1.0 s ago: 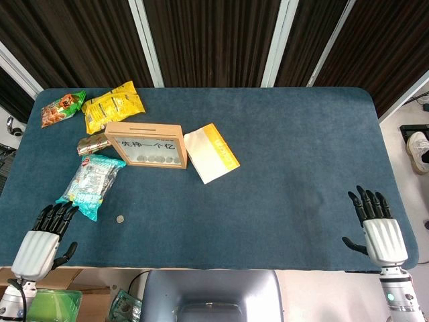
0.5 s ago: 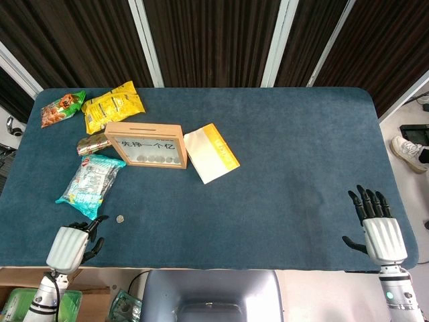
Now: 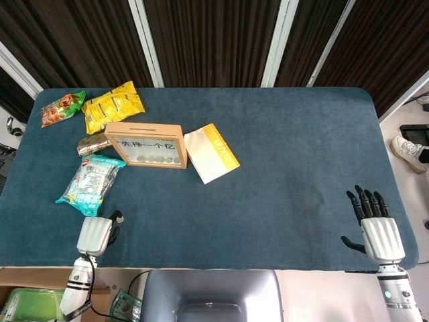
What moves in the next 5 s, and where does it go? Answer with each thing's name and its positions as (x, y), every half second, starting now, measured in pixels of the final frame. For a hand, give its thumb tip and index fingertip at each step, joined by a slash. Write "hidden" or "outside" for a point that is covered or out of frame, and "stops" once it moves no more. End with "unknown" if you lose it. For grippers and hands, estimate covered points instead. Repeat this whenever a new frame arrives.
left robot hand: (118, 227)/(121, 217) (120, 224)/(122, 216) (120, 223)/(122, 217) (120, 222)/(122, 217) (120, 221)/(122, 216) (120, 219)/(121, 215) (120, 218)/(121, 214) (124, 215)/(125, 212) (126, 172)/(127, 169) (142, 132)/(142, 128) (148, 121)/(147, 119)
right robot hand: (341, 237)/(347, 192) (342, 237)/(348, 192) (343, 237)/(349, 192) (342, 237)/(348, 192) (343, 238)/(348, 193) (342, 238)/(348, 193) (342, 239)/(347, 193) (341, 239)/(346, 193) (343, 235)/(350, 188) (352, 230)/(364, 183) (357, 228)/(370, 181)

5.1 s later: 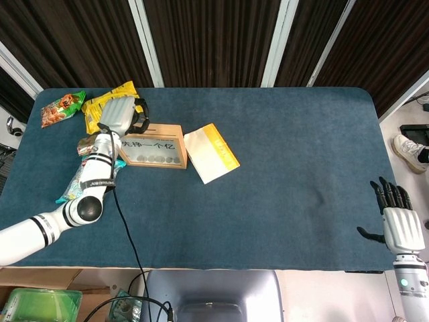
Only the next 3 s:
robot's left hand: (135, 121) (137, 127) (137, 128) (138, 130) (138, 131) (139, 132) (142, 132)

